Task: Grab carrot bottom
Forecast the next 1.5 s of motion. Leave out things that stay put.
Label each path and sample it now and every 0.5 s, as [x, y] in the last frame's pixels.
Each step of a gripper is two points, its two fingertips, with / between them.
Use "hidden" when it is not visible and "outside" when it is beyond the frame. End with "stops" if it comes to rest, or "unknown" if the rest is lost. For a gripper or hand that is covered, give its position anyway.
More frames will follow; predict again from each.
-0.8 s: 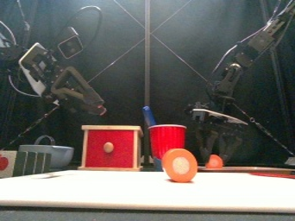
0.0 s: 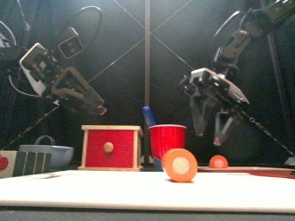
right gripper: [200, 135]/[217, 144] [180, 132]/[205, 153] [169, 149]/[200, 168] [163, 160]/[195, 173]

